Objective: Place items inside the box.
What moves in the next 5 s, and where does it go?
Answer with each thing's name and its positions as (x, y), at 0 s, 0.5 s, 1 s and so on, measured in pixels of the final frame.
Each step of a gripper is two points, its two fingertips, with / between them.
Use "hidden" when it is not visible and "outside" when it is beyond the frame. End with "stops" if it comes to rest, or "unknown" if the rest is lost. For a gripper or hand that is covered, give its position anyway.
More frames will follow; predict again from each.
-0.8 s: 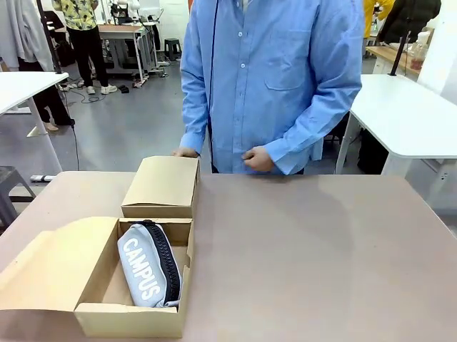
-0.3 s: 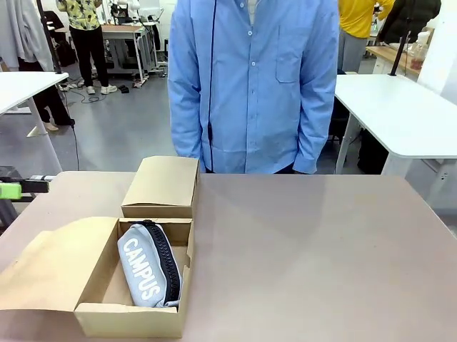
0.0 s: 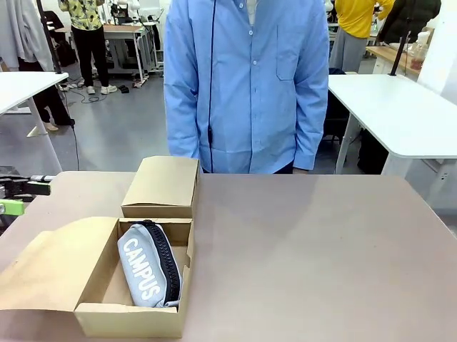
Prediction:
cardboard box lid: (54, 265) (54, 265) (54, 265) (56, 266) (58, 268) (58, 267) (54, 264) (51, 259) (52, 243) (66, 227) (107, 228)
robot's left gripper: (24, 210)/(48, 190) (22, 218)/(45, 195) (9, 249)/(20, 221) (25, 267)/(34, 240) (38, 267)/(46, 240) (29, 268)/(36, 241) (29, 268)/(37, 241) (44, 258)/(51, 232) (51, 221)/(57, 196) (49, 185)/(60, 159) (103, 201)/(118, 175)

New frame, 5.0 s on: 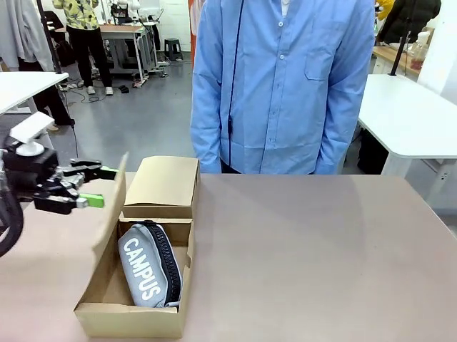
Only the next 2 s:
cardboard box lid: (107, 228) (140, 244) (141, 253) (142, 260) (142, 261)
robot's left gripper: (103, 201)/(118, 175) (141, 236)/(155, 209) (155, 261)/(169, 231) (131, 227)/(145, 200) (5, 213)/(37, 208)

